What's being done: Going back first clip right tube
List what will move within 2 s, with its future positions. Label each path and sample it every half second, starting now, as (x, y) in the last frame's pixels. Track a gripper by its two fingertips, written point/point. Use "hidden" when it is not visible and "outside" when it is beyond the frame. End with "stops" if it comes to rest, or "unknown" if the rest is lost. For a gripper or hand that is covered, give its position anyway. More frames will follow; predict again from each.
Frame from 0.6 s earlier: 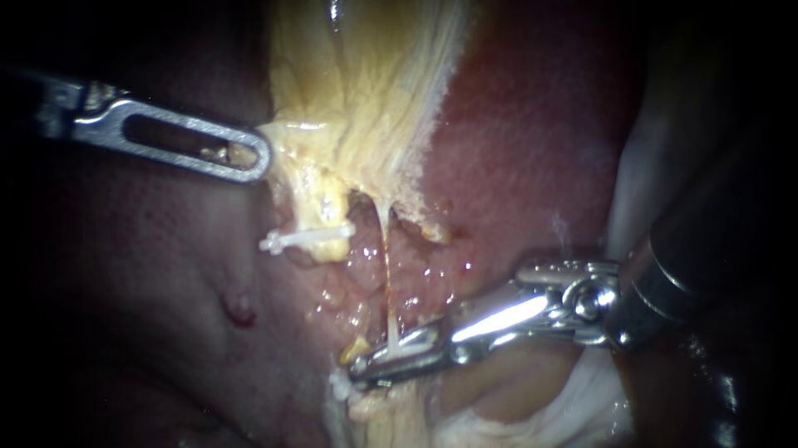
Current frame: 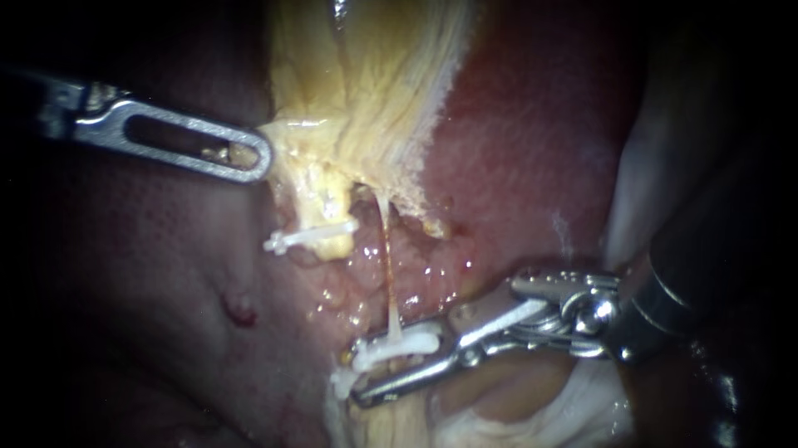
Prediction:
white surgical clip: (397, 347) (396, 335) (401, 324) (406, 322) (409, 321)
left gripper: (271, 162)/(266, 156) (271, 164)/(266, 158) (275, 169)/(270, 162) (282, 176)/(277, 170) (288, 182)/(283, 175)
right gripper: (353, 346)/(357, 399) (351, 310)/(353, 375) (384, 271)/(387, 342) (436, 244)/(441, 320) (478, 223)/(485, 302)

